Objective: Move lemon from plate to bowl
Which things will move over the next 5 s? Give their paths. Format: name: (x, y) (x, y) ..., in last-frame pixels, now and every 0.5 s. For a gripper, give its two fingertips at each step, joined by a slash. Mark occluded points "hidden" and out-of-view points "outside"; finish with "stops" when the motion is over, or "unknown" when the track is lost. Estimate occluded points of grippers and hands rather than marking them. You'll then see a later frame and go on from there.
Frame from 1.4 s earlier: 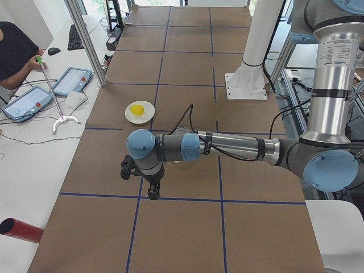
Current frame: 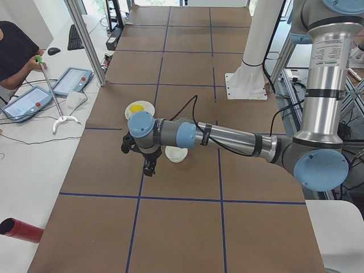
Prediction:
yellow lemon: (137, 110) (137, 110) (137, 110) (137, 110) (137, 110) (137, 110) (137, 110) (144, 114) (157, 122) (166, 130) (173, 138)
black robot gripper: (148, 176)/(151, 172) (148, 152)/(150, 148) (148, 127)/(149, 124) (146, 111)/(147, 107) (142, 114)/(143, 109) (138, 116)/(140, 111) (135, 114)/(137, 110) (140, 118)/(143, 114) (155, 128)/(157, 123) (164, 136)/(166, 131) (170, 144)/(172, 138)

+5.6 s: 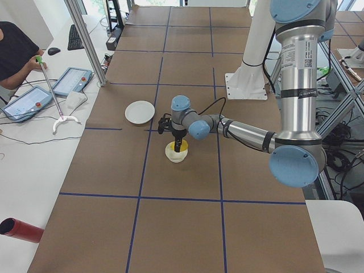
black robot gripper: (177, 152)/(179, 147) (170, 160)/(172, 155) (163, 169)/(165, 164) (154, 180)/(157, 176) (143, 199)/(145, 194) (138, 209)/(140, 205) (143, 206)/(145, 202) (147, 203)/(149, 199) (148, 200)/(149, 196) stops

